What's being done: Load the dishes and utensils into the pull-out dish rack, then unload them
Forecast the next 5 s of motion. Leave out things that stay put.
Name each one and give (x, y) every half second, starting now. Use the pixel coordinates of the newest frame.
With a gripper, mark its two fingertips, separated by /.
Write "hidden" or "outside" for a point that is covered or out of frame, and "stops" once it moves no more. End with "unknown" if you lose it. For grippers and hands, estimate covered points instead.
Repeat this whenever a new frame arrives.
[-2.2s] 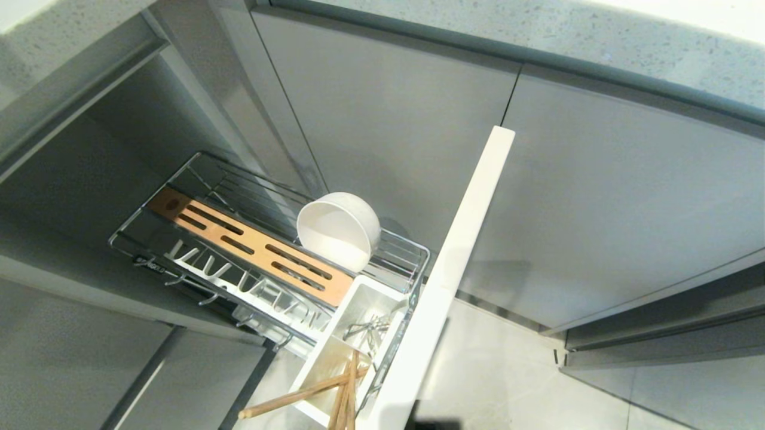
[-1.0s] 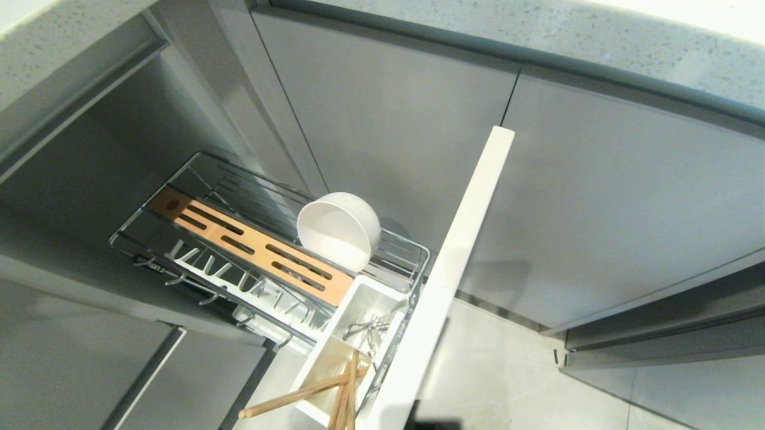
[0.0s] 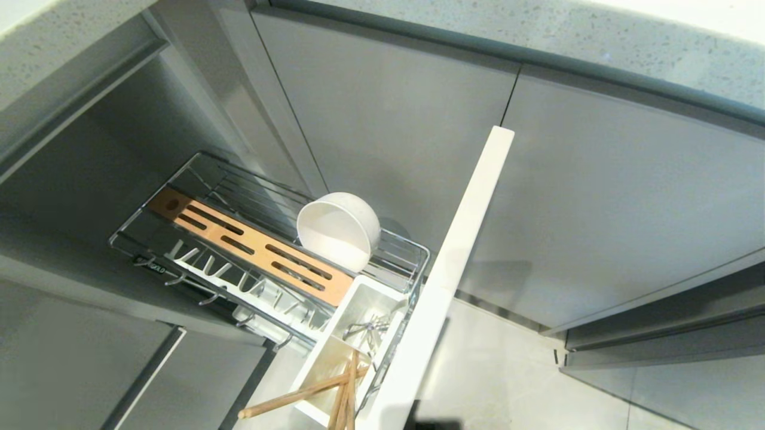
robot's left gripper: outside outside outside outside outside outside outside (202, 156)/(203, 154) (297, 229)/(313, 216) (322, 252)/(369, 216) (338, 242)/(392, 204)

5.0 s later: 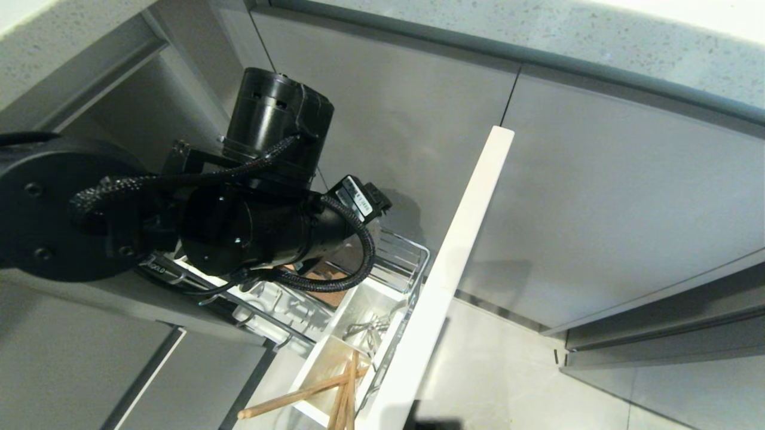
white bowl: (338, 232) (334, 232) (329, 233) (319, 227) (296, 208) (274, 190) (168, 117) (29, 36) hidden hidden hidden
robot's left gripper: (338, 242)/(392, 204) (335, 234)/(390, 194) (342, 227)/(377, 201) (356, 211)/(357, 210) (342, 194)/(343, 193) (309, 154)/(310, 152) (172, 37)/(172, 35) outside outside stops

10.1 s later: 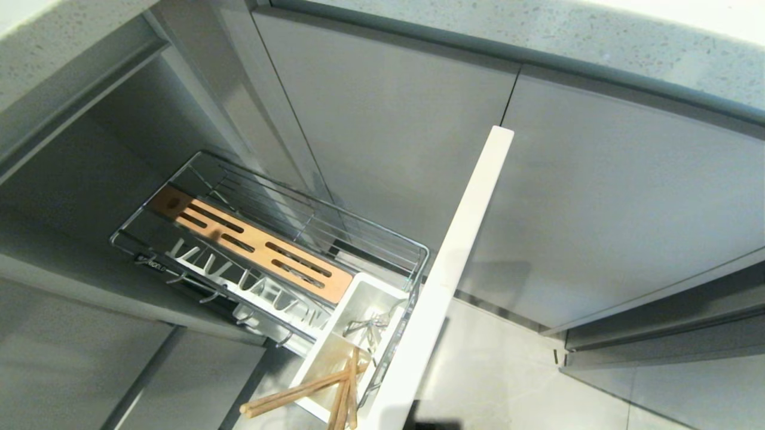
robot's left gripper: outside (120, 121)/(120, 120) (158, 285)/(159, 284) (210, 351)/(211, 351) (242, 377)/(243, 378) (243, 395)/(280, 402) (221, 410)/(287, 429) (234, 421)/outside (241, 423)/outside (277, 428)/outside outside

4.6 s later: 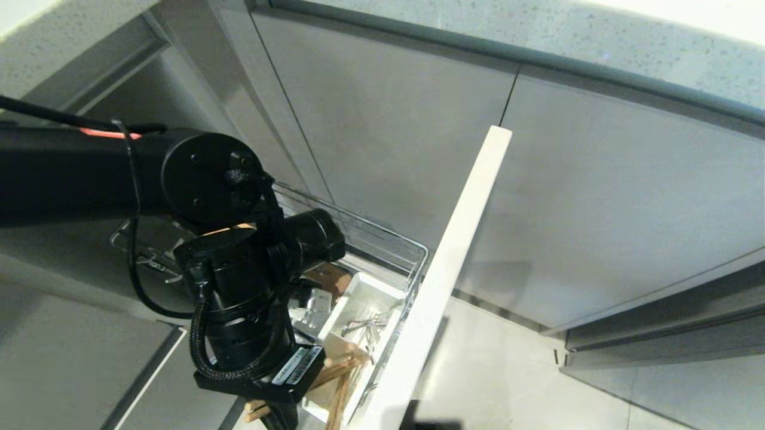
pair of wooden chopsticks: (301, 387) (303, 390) (286, 395) (271, 392) (255, 389) (228, 382) (199, 375) (164, 365) (140, 326) (126, 299) hidden
robot's left gripper: outside outside outside outside outside outside outside (135, 424)/(139, 429) (82, 407)/(84, 413) outside outside

